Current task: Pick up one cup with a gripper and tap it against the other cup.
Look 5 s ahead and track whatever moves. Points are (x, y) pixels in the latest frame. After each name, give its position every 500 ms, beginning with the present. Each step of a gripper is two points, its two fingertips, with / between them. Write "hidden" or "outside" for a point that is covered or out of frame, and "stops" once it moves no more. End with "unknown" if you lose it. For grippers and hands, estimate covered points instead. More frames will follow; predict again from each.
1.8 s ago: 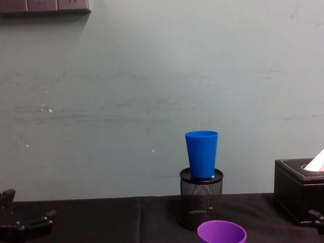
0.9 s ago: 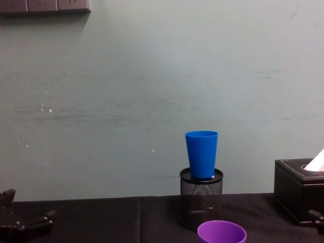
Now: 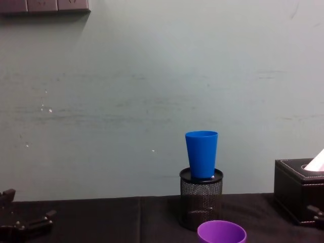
purple plastic cup: (222, 239) (222, 239) (222, 239) (222, 239) (221, 239) (221, 239) (221, 238) (221, 238) (222, 235) (222, 207) (220, 169)
robot's right gripper: (310, 210)/outside (304, 199)/outside outside/(309, 227) outside/(267, 242) outside/(244, 234) outside/(229, 229) outside/(226, 226) outside/(223, 227) outside/(221, 227) (197, 195)/(221, 181) (194, 146)/(218, 138)

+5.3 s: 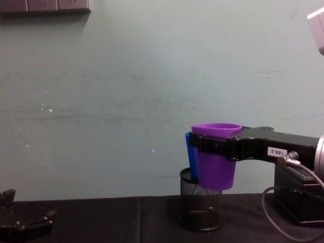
purple plastic cup: (216, 155) (216, 156) (217, 156) (217, 156) (217, 156) (217, 156) (217, 156) (217, 156) (217, 156) (217, 159) (216, 167)
robot's right gripper: (191, 138)/(215, 131) (191, 139)/(215, 132) (191, 140)/(216, 132) (191, 140)/(216, 132) (191, 140)/(216, 132) (191, 140)/(216, 132) (191, 140)/(216, 132) (191, 140)/(216, 132) (191, 140)/(216, 132) (191, 140)/(215, 132) (193, 152)/(217, 145)

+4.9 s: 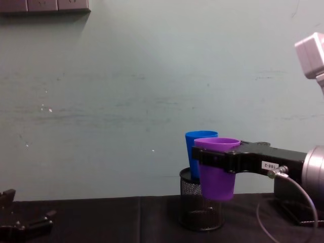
purple plastic cup: (217, 168) (212, 166) (210, 162) (210, 157) (210, 154) stops
robot's right gripper: (193, 152)/(217, 145) (191, 152)/(214, 147) (189, 148)/(212, 143) (189, 142)/(212, 138) stops

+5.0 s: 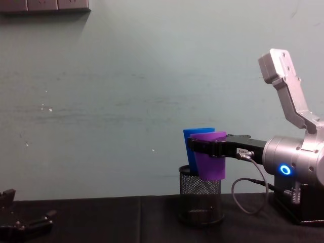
purple plastic cup: (210, 154) (208, 157) (210, 189) (216, 225) (215, 236) (214, 236) (216, 236) (219, 237) stops
robot's right gripper: (189, 142)/(211, 137) (187, 143)/(209, 139) (185, 171)/(209, 164) (191, 212)/(217, 202) (191, 234)/(217, 222) (189, 237)/(220, 223) (188, 230)/(224, 214) (194, 191)/(231, 181) (243, 174)/(284, 172) (260, 213)/(302, 209) (260, 214)/(301, 210)

